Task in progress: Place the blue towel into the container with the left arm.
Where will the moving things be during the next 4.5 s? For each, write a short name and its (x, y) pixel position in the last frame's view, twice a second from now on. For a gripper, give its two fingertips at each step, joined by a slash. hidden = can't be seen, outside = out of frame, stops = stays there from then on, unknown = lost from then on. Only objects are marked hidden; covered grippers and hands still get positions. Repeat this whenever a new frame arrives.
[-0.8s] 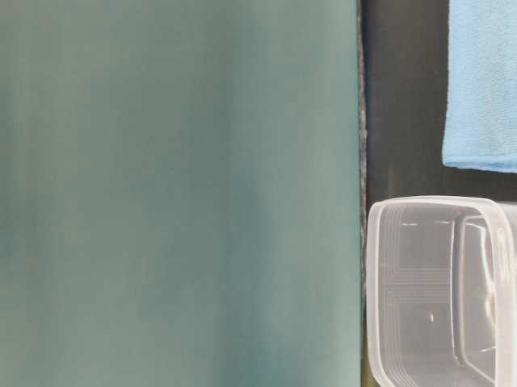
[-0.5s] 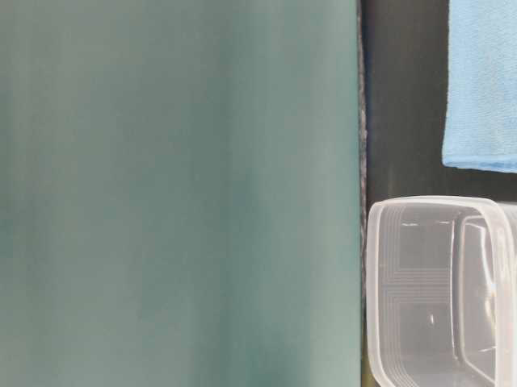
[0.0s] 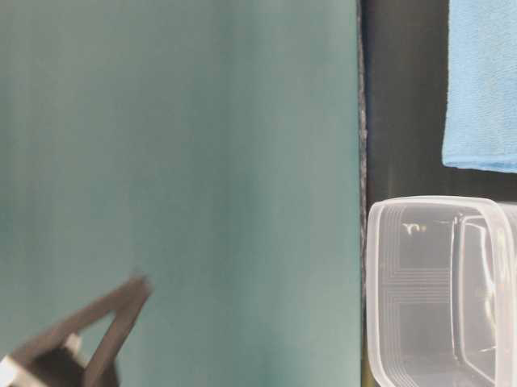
blue towel: (482, 85) (482, 85) (484, 85) (486, 84) (472, 106) (399, 209) (357, 290) (424, 294) (469, 293) (469, 293)
black robot gripper: (148, 286)/(141, 277) (257, 136)/(251, 129) outside outside outside outside (333, 308)/(329, 302) (374, 319)/(359, 306) (303, 329)/(282, 313) (194, 340)/(188, 331)

